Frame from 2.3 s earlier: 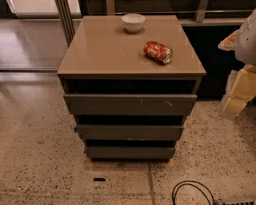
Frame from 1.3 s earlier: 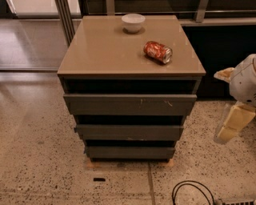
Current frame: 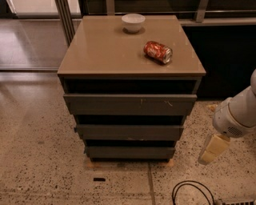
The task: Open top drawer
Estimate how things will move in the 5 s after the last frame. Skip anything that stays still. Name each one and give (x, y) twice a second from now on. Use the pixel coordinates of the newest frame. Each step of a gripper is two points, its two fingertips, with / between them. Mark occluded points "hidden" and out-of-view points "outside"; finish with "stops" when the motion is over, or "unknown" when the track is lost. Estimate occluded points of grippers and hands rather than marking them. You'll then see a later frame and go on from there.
robot gripper with yellow fingers: (207, 106)/(202, 163) (202, 116)/(198, 169) (193, 123)/(191, 175) (180, 129)/(182, 181) (169, 134)/(172, 185) (157, 139)/(160, 187) (154, 143)/(152, 189) (154, 140)/(149, 184) (154, 139)/(148, 183) (148, 132)/(143, 171) (147, 128)/(142, 166)

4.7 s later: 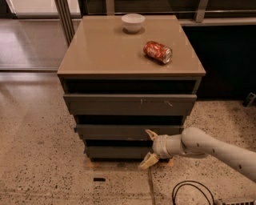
robot gripper with yellow fingers: (146, 130)/(141, 168) (148, 127)/(143, 164) (153, 119)/(147, 155) (149, 121)/(144, 157) (144, 125)/(141, 159) (144, 124)/(140, 158) (144, 121)/(140, 156) (142, 122)/(139, 157) (142, 123)/(140, 158) (143, 126)/(142, 161) (143, 128)/(143, 163)

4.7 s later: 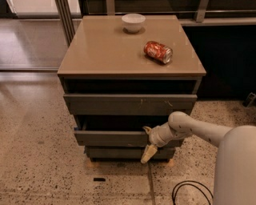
grey cabinet drawer: (130, 133) (130, 133) (130, 135) (130, 137) (130, 138) (130, 140) (130, 144) (130, 144) (130, 145) (130, 150) (130, 152)
robot gripper with yellow fingers: (143, 127)/(143, 162) (143, 128)/(143, 164) (142, 132)/(145, 168) (141, 135)/(146, 171) (141, 137)/(146, 174) (141, 140)/(148, 178) (143, 149)/(152, 185) (143, 149)/(152, 186) (142, 151)/(154, 191) (142, 160)/(157, 200) (143, 164)/(160, 202)

